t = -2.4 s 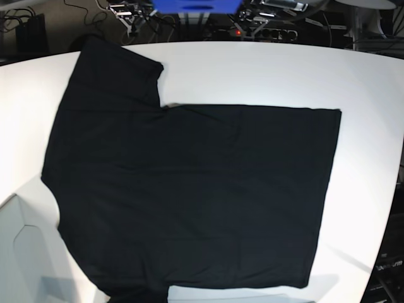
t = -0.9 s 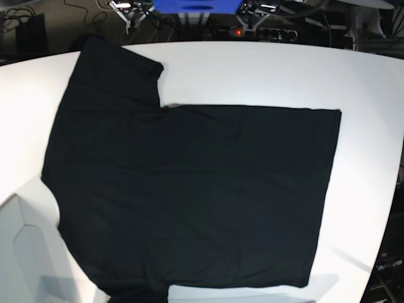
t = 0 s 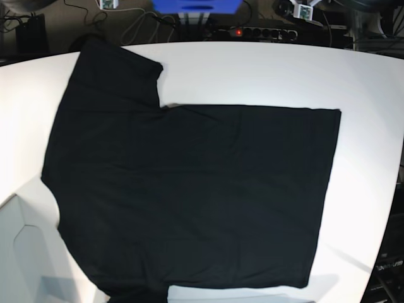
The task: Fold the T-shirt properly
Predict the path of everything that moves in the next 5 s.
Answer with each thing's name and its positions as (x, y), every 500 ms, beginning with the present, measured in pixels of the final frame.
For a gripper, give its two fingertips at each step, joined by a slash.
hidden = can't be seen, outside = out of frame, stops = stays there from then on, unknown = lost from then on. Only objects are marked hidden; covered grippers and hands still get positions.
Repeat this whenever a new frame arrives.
robot's left gripper: (283, 10)/(283, 10) (338, 59)/(317, 58) (367, 98)/(350, 105) (355, 110)/(340, 118) (345, 111)/(329, 116) (341, 112)/(331, 116) (331, 116)/(330, 117) (331, 114)/(330, 114) (332, 112)/(331, 112) (339, 106)/(338, 106) (344, 112)/(344, 112)
robot's right gripper: outside (123, 26)/(107, 27) (123, 57)/(105, 58) (122, 63)/(104, 64) (122, 63)/(104, 64) (118, 63)/(97, 66) (96, 76)/(73, 77) (95, 80)/(73, 80) (103, 77)/(88, 79) (83, 75)/(82, 75) (77, 92)/(75, 92)

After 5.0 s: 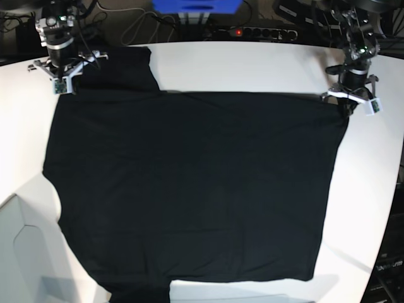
black T-shirt: (184, 179) (184, 179) (184, 179) (185, 178) (187, 177) (189, 176) (191, 175) (191, 175) (191, 176) (191, 181) (193, 202)
robot's left gripper: (344, 112)/(344, 112) (344, 112)/(343, 112) (344, 112)/(343, 112) (344, 112)/(344, 113) (344, 112)/(343, 112) (353, 108)/(353, 108) (354, 112)/(354, 112) (353, 111)/(353, 111) (353, 111)/(353, 111) (353, 111)/(353, 111) (360, 143)/(359, 143)
robot's right gripper: (77, 92)/(75, 92) (89, 83)/(70, 86) (81, 87)/(61, 91) (81, 83)/(63, 87) (83, 81)/(83, 81) (66, 99)/(65, 99) (75, 92)/(69, 94) (91, 86)/(71, 95) (86, 85)/(85, 86) (77, 108)/(76, 108) (70, 152)/(69, 153)

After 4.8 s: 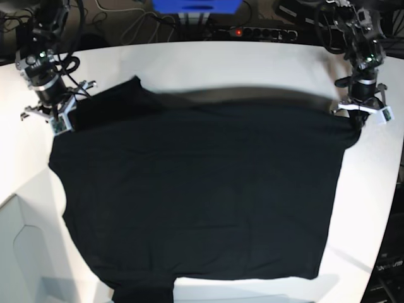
black T-shirt: (192, 187) (193, 208) (193, 213) (193, 214) (193, 214) (193, 214) (193, 214) (193, 214) (192, 213) (191, 206) (190, 203)
robot's left gripper: (356, 124)/(356, 125) (360, 167)/(360, 167) (347, 186)/(347, 186) (347, 188)/(346, 188) (354, 192)/(345, 197) (358, 164)/(342, 174) (346, 162)/(331, 172) (334, 167)/(332, 168) (333, 166)/(332, 166) (334, 146)/(332, 146) (346, 191)/(344, 191)
robot's right gripper: (74, 127)/(73, 128) (70, 172)/(69, 173) (82, 202)/(81, 203) (92, 208)/(91, 208) (98, 205)/(86, 210) (98, 198)/(81, 205) (78, 178)/(61, 183) (63, 160)/(46, 162) (64, 155)/(55, 156) (55, 142)/(53, 142) (36, 205)/(34, 206)

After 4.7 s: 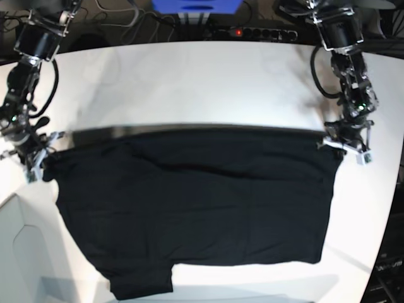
black T-shirt: (191, 201) (189, 205) (184, 188) (180, 161) (178, 147) (178, 143) (179, 143) (179, 143) (174, 143) stops
robot's left gripper: (338, 157)/(336, 157) (346, 192)/(344, 192) (339, 132)/(338, 132) (334, 103)/(333, 103) (329, 83)/(328, 84) (341, 74)/(332, 79) (347, 79)/(334, 85) (348, 80)/(334, 87) (348, 84)/(335, 90) (349, 89)/(335, 96) (349, 90)/(335, 97)
robot's right gripper: (48, 164)/(45, 165) (31, 203)/(29, 203) (37, 143)/(35, 144) (29, 99)/(27, 99) (31, 80)/(29, 81) (33, 83)/(15, 88) (90, 128)/(71, 138) (122, 140)/(105, 151) (106, 139)/(104, 140) (105, 142)/(103, 142) (116, 150)/(99, 158)

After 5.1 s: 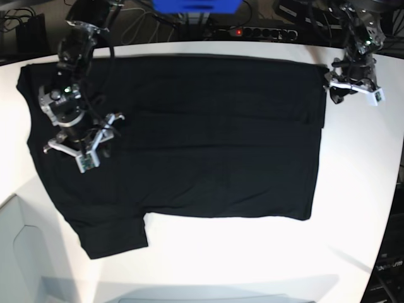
robot's left gripper: (349, 90)/(336, 97) (349, 91)/(335, 98) (349, 90)/(335, 97) (349, 90)/(335, 97) (349, 90)/(335, 97) (348, 91)/(335, 98) (362, 144)/(347, 153) (331, 209)/(310, 217) (311, 209)/(291, 214) (298, 206)/(297, 206) (302, 203)/(301, 203)
robot's right gripper: (108, 154)/(90, 161) (85, 160)/(68, 165) (87, 152)/(71, 156) (71, 165)/(70, 165) (63, 170)/(62, 170) (58, 159)/(44, 161) (78, 189)/(60, 194) (76, 223)/(60, 223) (76, 217)/(61, 216) (61, 210)/(47, 205) (60, 206)/(46, 201)

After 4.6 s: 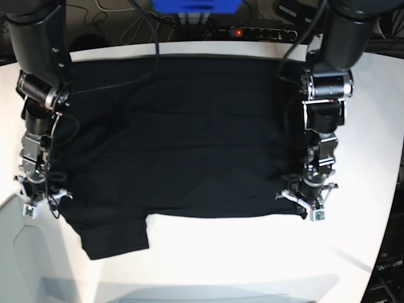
black T-shirt: (171, 143) (172, 143) (172, 143) (171, 142) (169, 140) (169, 131) (167, 121) (165, 116) stops
robot's left gripper: (301, 204)/(300, 204) (302, 203)/(301, 203) (302, 203)/(301, 203) (302, 203)/(302, 203) (302, 199)/(301, 199) (318, 181)/(317, 181) (326, 155)/(326, 155) (316, 130)/(315, 131) (325, 132)/(312, 136) (341, 130)/(330, 136) (337, 135)/(326, 141)
robot's right gripper: (56, 209)/(41, 204) (59, 208)/(45, 203) (67, 208)/(53, 203) (59, 202)/(58, 201) (55, 215)/(54, 214) (49, 200)/(48, 200) (52, 171)/(51, 171) (65, 155)/(54, 156) (54, 180)/(37, 180) (66, 181)/(49, 182) (68, 181)/(50, 181)

